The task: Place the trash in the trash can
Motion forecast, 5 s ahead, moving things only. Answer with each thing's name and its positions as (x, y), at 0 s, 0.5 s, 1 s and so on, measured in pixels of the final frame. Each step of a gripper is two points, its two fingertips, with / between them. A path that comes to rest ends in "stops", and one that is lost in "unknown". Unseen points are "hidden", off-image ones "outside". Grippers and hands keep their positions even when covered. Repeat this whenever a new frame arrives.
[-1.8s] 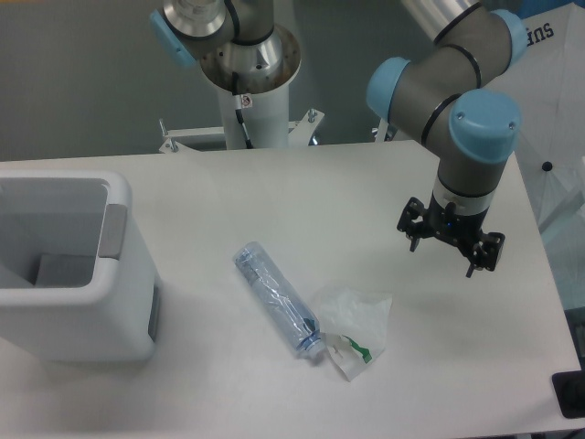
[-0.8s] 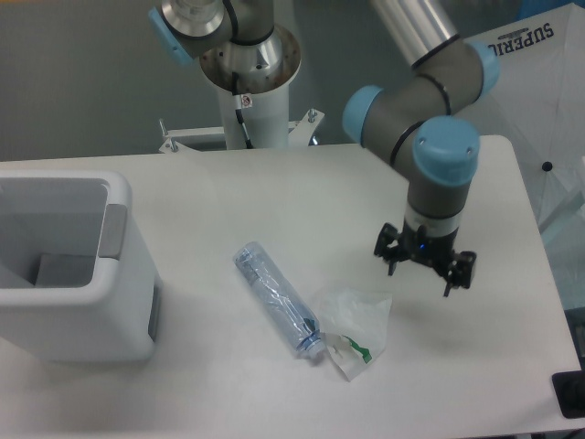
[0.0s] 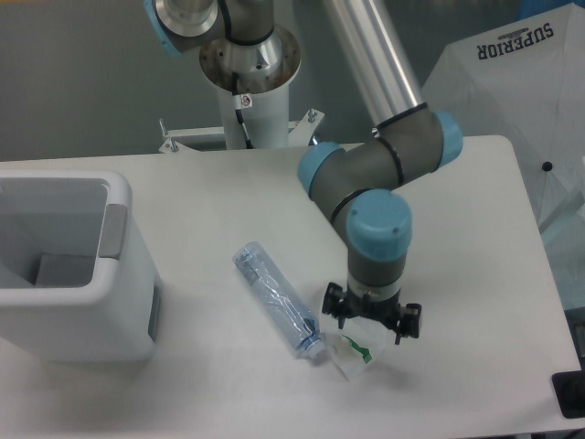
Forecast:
white plastic wrapper with green mark: (355, 329) (355, 331) (356, 332) (360, 333) (363, 331) (361, 336) (353, 342) (280, 323) (166, 281) (59, 232) (39, 231)
gripper: (395, 340)/(343, 327) (378, 346)/(327, 338) (372, 347)/(333, 342) (375, 343)/(344, 342) (362, 341)/(362, 341) (364, 349)/(364, 349) (364, 341)/(364, 341) (294, 312)/(294, 312) (169, 266)/(169, 266) (55, 208)/(55, 208) outside

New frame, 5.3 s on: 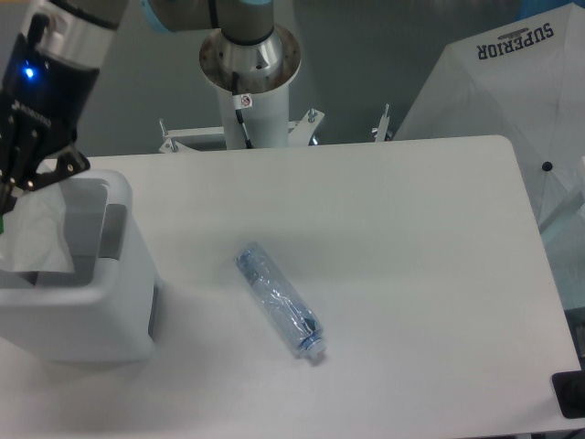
white plastic wrapper with green mark: (26, 230) (64, 275) stops
gripper: (14, 216)/outside (74, 244)/(0, 205) (187, 260)/(110, 233) (292, 306)/(224, 297) (334, 334)/(276, 335) (357, 344)/(303, 353) (357, 336)/(306, 345) (363, 342)/(315, 357) (346, 340)/(299, 356) (332, 345)/(297, 356) (327, 346)/(302, 355)

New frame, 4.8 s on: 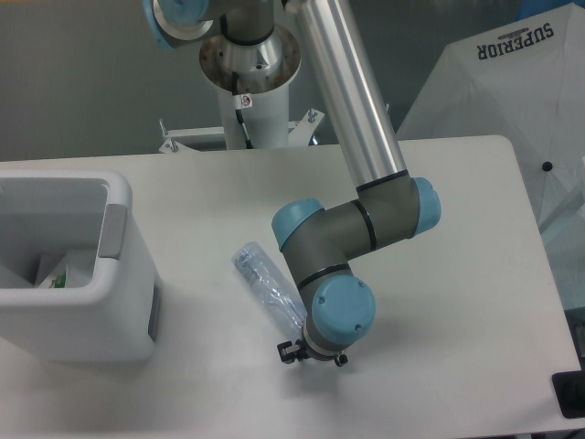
clear plastic bottle: (278, 300) (279, 298) (280, 305) (269, 317) (247, 333) (220, 340) (168, 310) (102, 268) (37, 225) (37, 236) (65, 272)
gripper: (329, 346)/(299, 356) (327, 346)/(303, 354) (320, 351)/(305, 357) (320, 371)/(304, 376) (283, 376)/(273, 377) (245, 362)/(234, 363) (174, 306)/(161, 304) (92, 215)/(76, 210) outside (4, 212)/outside (59, 227)/outside

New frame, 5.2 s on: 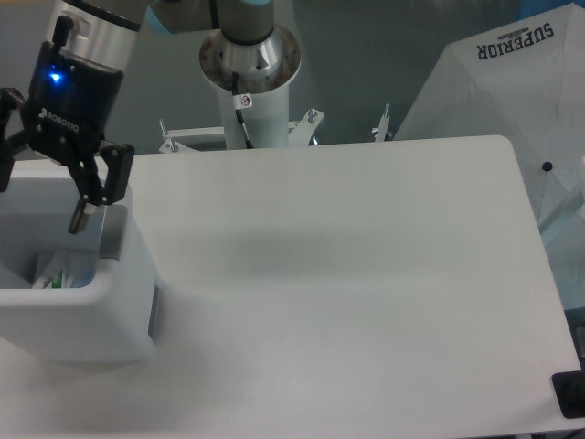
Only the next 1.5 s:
gripper: (69, 227)/outside (186, 241)/(106, 216) (337, 251)/(262, 239) (404, 272)/(343, 258)

